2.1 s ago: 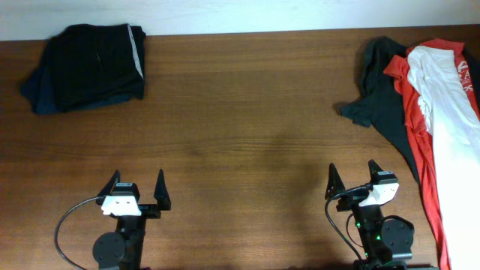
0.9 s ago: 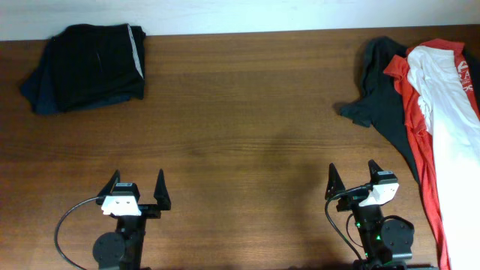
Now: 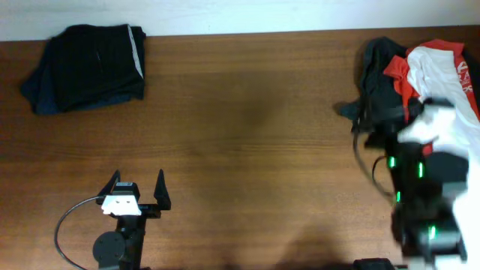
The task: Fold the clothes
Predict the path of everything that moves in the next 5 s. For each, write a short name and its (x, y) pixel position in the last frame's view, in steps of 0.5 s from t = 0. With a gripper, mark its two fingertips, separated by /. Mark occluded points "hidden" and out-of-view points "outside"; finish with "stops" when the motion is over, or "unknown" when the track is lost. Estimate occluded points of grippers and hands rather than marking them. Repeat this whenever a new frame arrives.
white t-shirt: (456, 143) (456, 143) (456, 143) (456, 143) (458, 146) (463, 154) (335, 136) (246, 145) (234, 149) stops
robot's left gripper: (119, 172)/(160, 171) (119, 172)/(160, 171) (119, 172)/(160, 171) (119, 172)/(160, 171) (119, 172)/(160, 171) (119, 172)/(160, 171) (119, 172)/(160, 171) (119, 172)/(160, 171) (119, 172)/(160, 171) (119, 172)/(160, 171) (132, 169)/(171, 175)
robot's right gripper: (366, 91)/(410, 96) (436, 58)/(477, 67) (415, 92)/(446, 94) (427, 97)/(429, 97) (443, 87)/(443, 87) outside (300, 31)/(301, 32) (167, 124)/(202, 113) (316, 105)/(349, 114) (332, 138)/(372, 154) (321, 164)/(347, 176)

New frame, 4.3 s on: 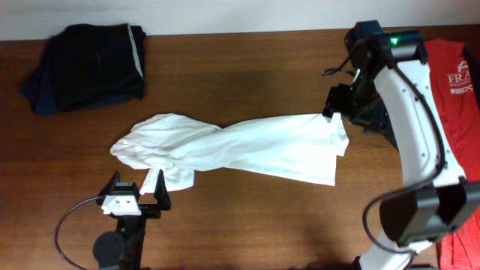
white t-shirt: (234, 149) (234, 149) (234, 149) (235, 148) (238, 147) (240, 147) (240, 147) (240, 147) (242, 147) (266, 146) (234, 165)
robot's left gripper: (119, 172)/(160, 171) (128, 170)/(168, 173) (133, 169)/(172, 175) (133, 169)/(172, 175) (147, 169)/(184, 181) (149, 161)/(184, 170) (154, 196)/(185, 190) (161, 192)/(185, 191) (168, 194)/(168, 194) (139, 152)/(139, 152) (85, 159)/(85, 159)
robot's right gripper: (330, 122)/(362, 132) (311, 158)/(345, 172) (320, 173)/(346, 186) (318, 177)/(335, 186) (344, 158)/(344, 158) (362, 131)/(362, 132) (361, 130)/(362, 130) (361, 129)/(362, 130) (361, 129)/(362, 130) (380, 113)/(380, 113) (392, 106)/(392, 106)

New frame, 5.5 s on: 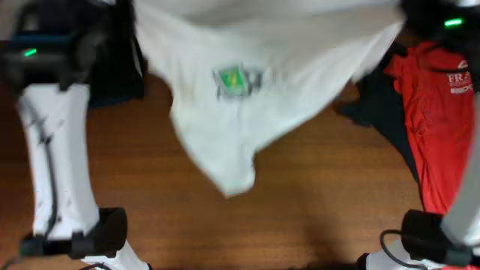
white t-shirt: (251, 71) (246, 95) (241, 119) (235, 143) (225, 177) (225, 177) (220, 176) (214, 175) (211, 174) (211, 174) (223, 167)
robot's left gripper: outside (124, 58)/(124, 58) (101, 82)/(101, 82) (109, 171)/(109, 171) (87, 161)/(131, 156) (130, 104)/(150, 103) (141, 119)/(160, 118) (119, 124)/(119, 124) (81, 136)/(114, 124) (81, 136)/(114, 124) (87, 135)/(119, 122)
robot's right gripper: outside (356, 77)/(356, 77) (368, 107)/(369, 107) (366, 182)/(371, 183) (343, 171)/(379, 183) (325, 150)/(358, 163) (327, 148)/(360, 160) (325, 150)/(356, 161) (304, 126)/(329, 132) (310, 130)/(321, 132) (329, 97)/(329, 97)

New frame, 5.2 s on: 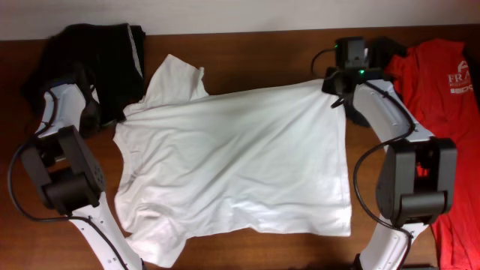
white t-shirt: (233, 161) (233, 162) (233, 163) (233, 163) (233, 163) (232, 163) (229, 165) (229, 165) (229, 165) (228, 163) (225, 148)
robot's left gripper: (92, 134)/(123, 122) (90, 114)/(127, 101) (78, 146)/(122, 131) (98, 198)/(141, 184) (124, 196)/(159, 182) (137, 223)/(164, 212) (151, 218)/(151, 218) (154, 213)/(154, 213) (154, 213)/(154, 213) (155, 212)/(155, 212) (150, 192)/(150, 192)
robot's right gripper: (340, 81)/(345, 82) (341, 74)/(379, 82) (357, 101)/(402, 112) (351, 155)/(395, 168) (327, 177)/(363, 190) (325, 172)/(361, 185) (346, 175)/(381, 195) (328, 213)/(353, 232) (329, 218)/(348, 242) (336, 231)/(336, 231) (344, 197)/(344, 197)

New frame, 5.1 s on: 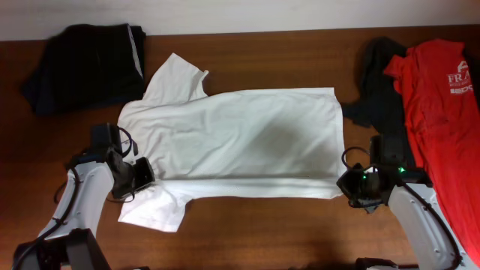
white t-shirt: (224, 144) (224, 133) (224, 126) (227, 127) (225, 126) (223, 125) (222, 125) (224, 133) (232, 160) stops
robot's left gripper: (149, 182)/(149, 182) (145, 155)/(145, 155) (142, 127)/(144, 127) (128, 126)/(144, 120) (136, 145)/(159, 140) (142, 132)/(148, 131) (126, 139)/(153, 135) (137, 156)/(146, 153) (144, 200)/(152, 196) (117, 152)/(150, 138) (143, 99)/(169, 103)
robot's right gripper: (344, 189)/(344, 189) (343, 164)/(344, 164) (342, 145)/(342, 146) (344, 119)/(374, 138) (304, 151)/(333, 163) (304, 149)/(333, 162) (305, 152)/(333, 164) (320, 168)/(321, 168) (350, 178)/(352, 179) (347, 145)/(383, 159) (324, 146)/(361, 154)

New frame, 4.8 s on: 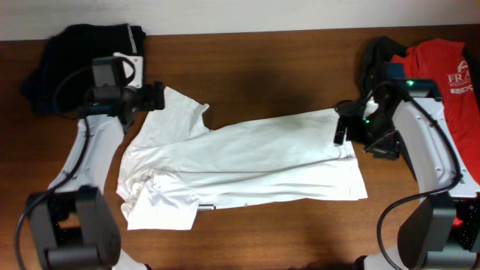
white t-shirt: (232, 163) (232, 163) (220, 155) (217, 154) (217, 154) (227, 159) (237, 171) (238, 175) (237, 177) (237, 177) (206, 179)
robot's left gripper: (130, 87)/(163, 89) (150, 105)/(168, 109) (140, 111)/(140, 111) (131, 111)/(131, 111) (131, 112)/(131, 112) (130, 135)/(130, 135) (135, 169)/(135, 169) (137, 191)/(140, 190) (152, 179)/(153, 178) (168, 188)/(168, 188) (101, 169)/(119, 160)
robot's right gripper: (335, 144)/(371, 155) (319, 146)/(356, 152) (313, 109)/(346, 110) (289, 103)/(315, 101) (301, 101)/(312, 100) (328, 102)/(329, 102) (355, 130)/(355, 130) (354, 149)/(369, 151) (343, 143)/(378, 148) (358, 147)/(362, 147) (336, 146)/(342, 147)

